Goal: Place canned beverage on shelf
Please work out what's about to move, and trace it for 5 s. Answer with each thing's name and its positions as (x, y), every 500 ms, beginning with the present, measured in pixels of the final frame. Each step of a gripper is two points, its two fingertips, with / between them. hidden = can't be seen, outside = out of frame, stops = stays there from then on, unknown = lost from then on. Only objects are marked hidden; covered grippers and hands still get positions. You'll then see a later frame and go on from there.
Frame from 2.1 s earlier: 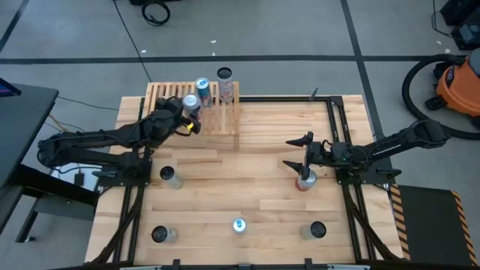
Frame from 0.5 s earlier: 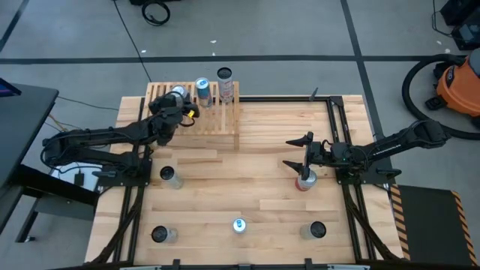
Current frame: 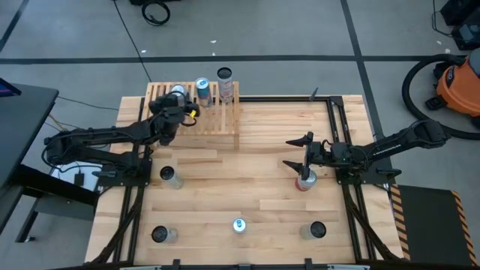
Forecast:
robot's left gripper: (173, 91)/(188, 92) (173, 90)/(189, 90) (175, 90)/(191, 91) (175, 90)/(191, 91) (176, 89)/(192, 92) (176, 89)/(192, 92) (173, 88)/(193, 91) (175, 86)/(194, 90) (170, 88)/(190, 92) (162, 87)/(183, 92) (164, 88)/(182, 99)

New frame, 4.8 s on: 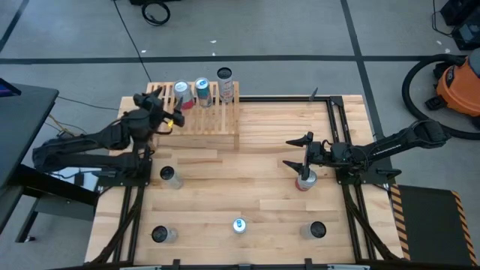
robot's left gripper: (163, 88)/(182, 97) (168, 86)/(184, 98) (171, 86)/(185, 97) (174, 86)/(188, 95) (176, 87)/(189, 95) (176, 88)/(188, 94) (176, 91)/(189, 96) stops

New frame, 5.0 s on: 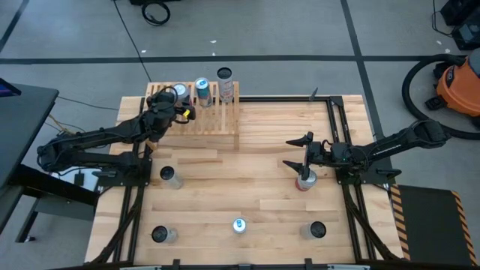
robot's left gripper: (173, 92)/(189, 95) (170, 91)/(189, 94) (169, 88)/(188, 91) (166, 83)/(185, 87) (162, 83)/(181, 93) (180, 106)/(194, 124) (187, 132)/(194, 154) (187, 143)/(191, 167) (185, 157)/(185, 182) (183, 164)/(181, 188) (184, 164)/(182, 188)
robot's right gripper: (283, 161)/(285, 142) (283, 161)/(285, 142) (283, 161)/(285, 142) (283, 161)/(285, 142) (283, 161)/(285, 142) (283, 161)/(285, 142) (284, 157)/(287, 138) (293, 143)/(295, 127) (294, 136)/(298, 121) (292, 139)/(292, 121) (284, 141)/(285, 121)

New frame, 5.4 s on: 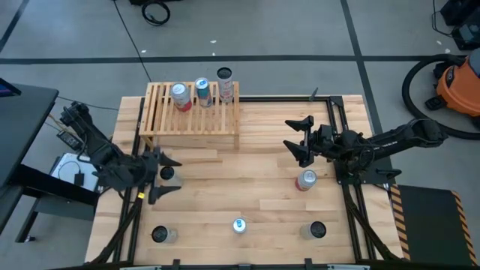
robot's left gripper: (182, 166)/(181, 187) (169, 161)/(170, 182) (165, 160)/(169, 179) (167, 162)/(171, 182) (166, 159)/(172, 178) (166, 159)/(173, 177) (168, 163)/(174, 181) (167, 163)/(174, 181) (168, 164)/(174, 181) (168, 166)/(172, 178) (168, 165)/(172, 177)
robot's right gripper: (284, 140)/(285, 121) (282, 141)/(284, 122) (278, 144)/(280, 126) (277, 145)/(279, 126) (277, 145)/(279, 126) (277, 147)/(278, 128) stops

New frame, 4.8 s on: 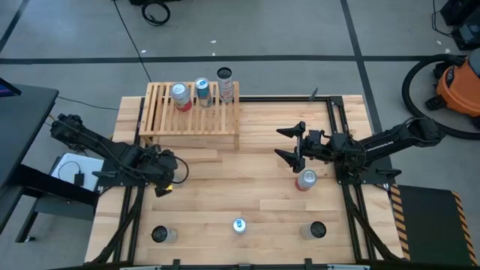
pale grey can with black top: (169, 176) (168, 161) (167, 145) (166, 128) (162, 104) (154, 99) (155, 99) stops
robot's left gripper: (168, 166)/(171, 178) (167, 159)/(171, 171) (159, 141)/(164, 153) (157, 116)/(164, 128) (152, 92)/(161, 103) (144, 85)/(154, 95) (150, 85)/(160, 95) (149, 83)/(158, 93) (149, 83)/(160, 94) (147, 79)/(158, 90) (147, 69)/(159, 81)

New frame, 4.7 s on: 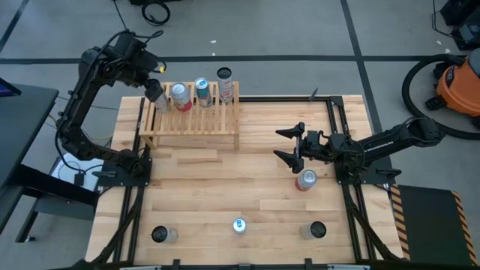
robot's left gripper: (147, 77)/(159, 88) (144, 59)/(157, 71) (138, 63)/(151, 76) (142, 73)/(153, 87) stops
robot's right gripper: (274, 151)/(275, 131) (273, 145)/(277, 127) (279, 145)/(280, 123) (273, 135)/(276, 109) (243, 101)/(250, 81) (232, 91)/(237, 73) (227, 88)/(230, 71) (226, 90)/(229, 72) (224, 88)/(229, 71) (225, 88)/(228, 76) (222, 89)/(225, 78)

